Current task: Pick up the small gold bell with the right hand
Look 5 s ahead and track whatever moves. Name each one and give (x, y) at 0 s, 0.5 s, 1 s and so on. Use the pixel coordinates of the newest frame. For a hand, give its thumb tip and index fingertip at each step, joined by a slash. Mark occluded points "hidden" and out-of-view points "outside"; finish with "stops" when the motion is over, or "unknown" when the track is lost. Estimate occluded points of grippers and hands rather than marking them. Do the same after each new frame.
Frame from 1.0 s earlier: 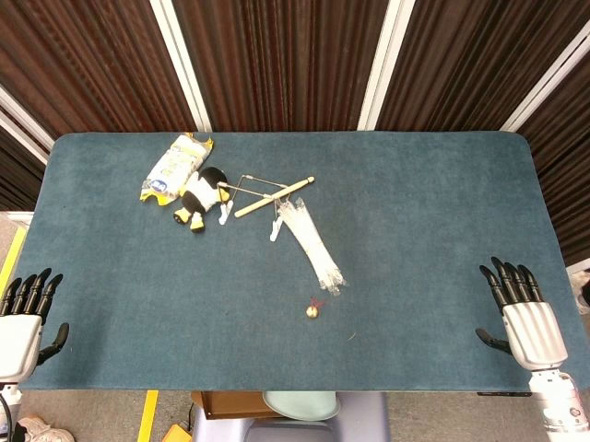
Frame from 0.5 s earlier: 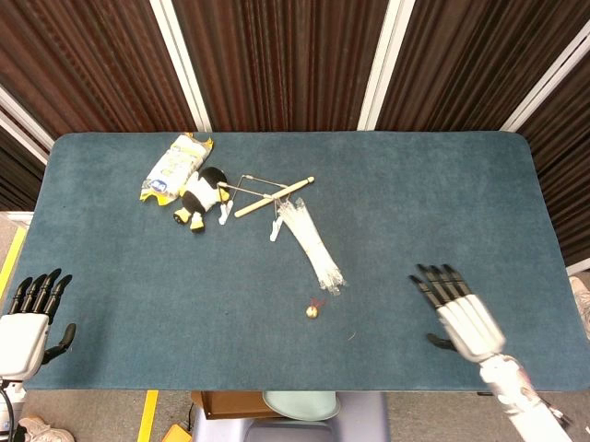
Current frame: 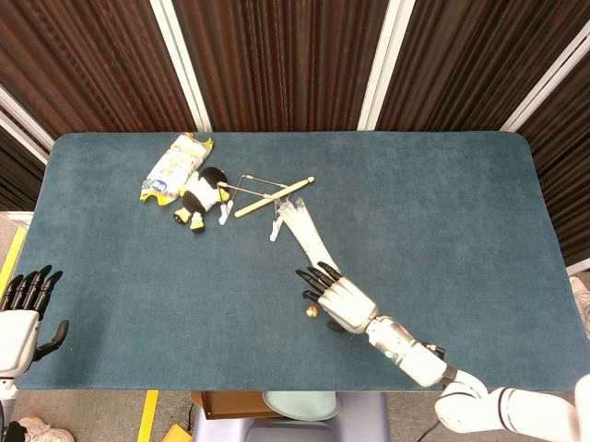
small gold bell: (313, 310) (313, 310) (313, 310) (313, 310) (312, 310) (310, 310) (305, 309) (308, 308) (321, 311) (326, 318) (329, 318)
right robot hand: (328, 323)/(304, 296) (314, 307)/(304, 298) (312, 306)/(304, 299) (309, 306)/(302, 299) (307, 306)/(301, 299) (305, 305)/(299, 299) (302, 303)/(297, 298) (306, 302)/(301, 296) (318, 306)/(313, 299) (323, 311)/(318, 306) (326, 312)/(317, 302)

